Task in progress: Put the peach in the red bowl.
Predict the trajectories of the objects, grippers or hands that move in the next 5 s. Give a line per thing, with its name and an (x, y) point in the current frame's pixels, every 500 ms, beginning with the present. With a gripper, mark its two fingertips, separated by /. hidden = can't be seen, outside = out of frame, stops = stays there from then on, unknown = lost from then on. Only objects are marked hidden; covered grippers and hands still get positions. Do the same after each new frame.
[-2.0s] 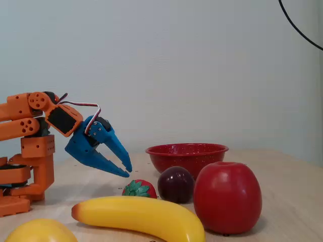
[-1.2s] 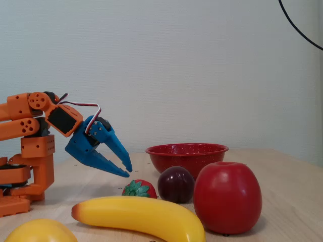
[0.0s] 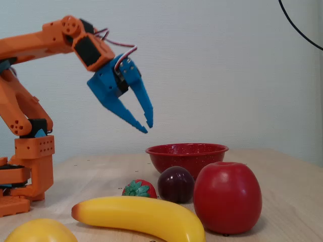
blue robot gripper: (146, 133)/(151, 127) (115, 131)/(122, 127) (27, 169)/(77, 164) (8, 192)/(84, 178) (0, 219)/(103, 202) (0, 241)/(125, 227) (0, 241)/(133, 231) (0, 241)/(134, 232) (0, 241)/(124, 236) (0, 241)/(114, 240) (0, 241)/(106, 241)

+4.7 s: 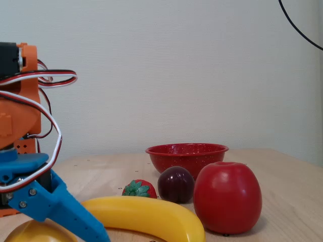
yellow-orange peach: (41, 241) (42, 241) (42, 241) (41, 241) (75, 153) (142, 55) (175, 53) (182, 95) (188, 143) (197, 158) (198, 158)
blue robot gripper: (0, 241)/(110, 241) (0, 241)/(104, 241) (0, 241)/(97, 241) (0, 241)/(91, 241) (41, 171)/(126, 151) (121, 84)/(180, 44) (163, 76)/(199, 40) (171, 111)/(201, 89) (171, 153)/(203, 133) (170, 144)/(197, 128) (168, 121)/(173, 118)

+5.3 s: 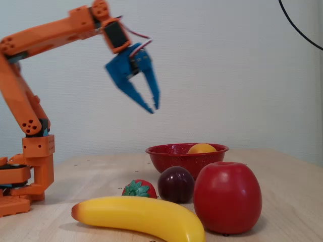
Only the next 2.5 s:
blue robot gripper: (153, 113)/(157, 109) (125, 142)/(128, 137) (130, 170)/(133, 164) (136, 168)/(138, 162) (131, 173)/(134, 168) (128, 177)/(130, 172)

